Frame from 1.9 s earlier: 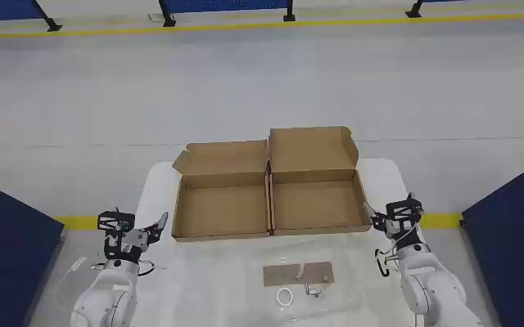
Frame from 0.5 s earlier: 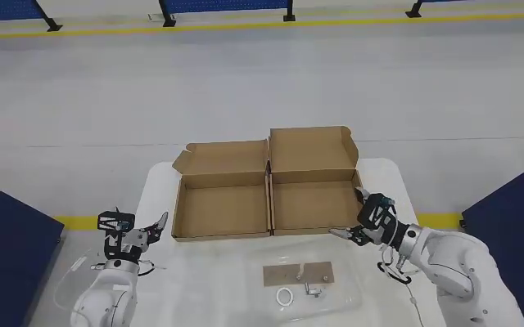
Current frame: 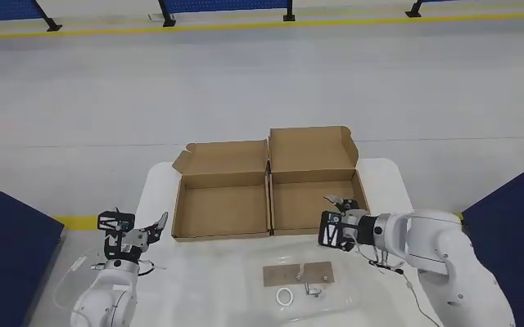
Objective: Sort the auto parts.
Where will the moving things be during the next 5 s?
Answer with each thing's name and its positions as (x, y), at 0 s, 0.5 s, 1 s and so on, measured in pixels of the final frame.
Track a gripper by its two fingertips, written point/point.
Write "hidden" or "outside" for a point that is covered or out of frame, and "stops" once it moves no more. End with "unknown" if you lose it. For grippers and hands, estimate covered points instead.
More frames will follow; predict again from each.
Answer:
robot's right gripper: (321, 249)/(329, 194) (314, 256)/(315, 201) (316, 266)/(305, 214) (315, 271)/(303, 218) (323, 289)/(310, 235) (323, 294)/(313, 238) (326, 310)/(317, 254) (326, 310)/(319, 255) (326, 304)/(320, 250) (327, 305)/(322, 253) (328, 299)/(325, 265)

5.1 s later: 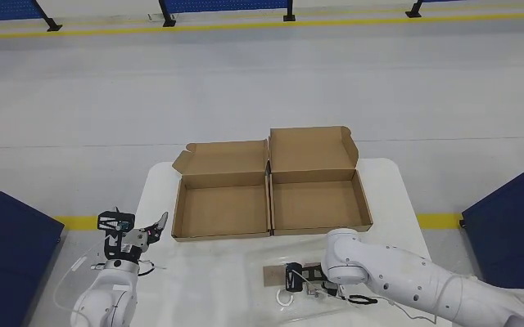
small silver bolt: hidden hidden hidden hidden hidden hidden (318, 274) (311, 271) (300, 280) (322, 253) (344, 227)
robot's right gripper: (328, 297)/(326, 267) (329, 292)/(328, 272) (328, 288)/(327, 274) (327, 281)/(327, 277) (323, 279)/(323, 278) (319, 279)/(319, 278) (319, 275)/(319, 274) (312, 271)/(312, 271) (305, 281)/(305, 280) (310, 264)/(310, 263) (349, 228)/(348, 228)

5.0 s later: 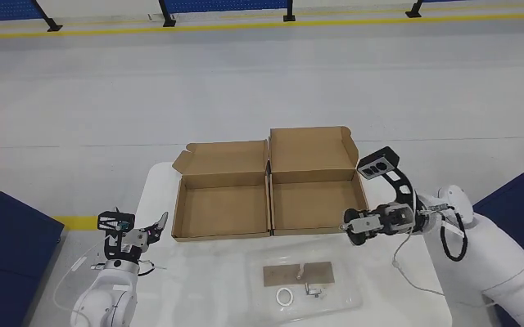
small silver bolt: (344, 227) (357, 213) (370, 199) (383, 186) (403, 177) (407, 170) (416, 166) (415, 167) (415, 173) (416, 188) (417, 204)
robot's right gripper: (349, 228)/(348, 228) (360, 227)/(358, 228) (389, 205)/(387, 206) (391, 188)/(389, 189) (411, 177)/(409, 179) (412, 172)/(410, 173) (420, 170)/(418, 171) (420, 170)/(418, 171) (418, 170)/(416, 172) (416, 192)/(415, 194) (423, 205)/(421, 207)

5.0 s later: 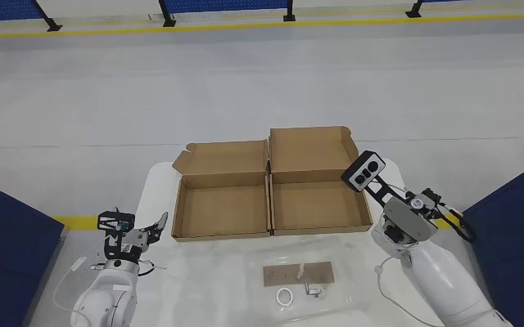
small silver bolt: (417, 204) (402, 201) (393, 203) (392, 213) (375, 220) (362, 220) (350, 214) (349, 213) (355, 213) (355, 208) (343, 196)
robot's right gripper: (423, 205)/(421, 207) (399, 197)/(397, 198) (404, 209)/(402, 211) (400, 214)/(398, 215) (380, 219)/(378, 220) (371, 224)/(370, 225) (353, 215)/(353, 216) (349, 216)/(349, 217) (356, 214)/(356, 214) (356, 205)/(357, 205) (343, 187)/(344, 187)

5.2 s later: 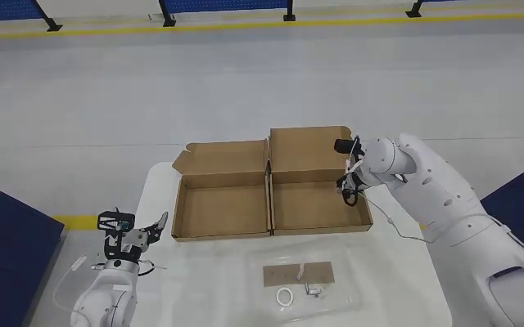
robot's right gripper: (339, 192)/(340, 192) (341, 194)/(342, 194) (339, 192)/(340, 192) (336, 198)/(337, 198) (335, 200)/(337, 201) (318, 190)/(347, 195) (304, 174)/(343, 178) (297, 173)/(334, 172) (296, 201)/(323, 182) (289, 215)/(311, 186) (289, 249)/(301, 206)

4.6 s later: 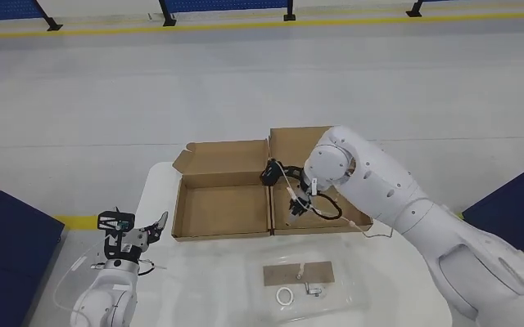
robot's right gripper: (287, 225)/(307, 191) (289, 249)/(301, 206) (287, 287)/(291, 236) (295, 309)/(299, 255) (307, 305)/(306, 250) (309, 307)/(306, 253) (312, 311)/(308, 259) (315, 316)/(310, 264) (316, 320)/(309, 268) (318, 319)/(313, 267) (319, 320)/(313, 268)

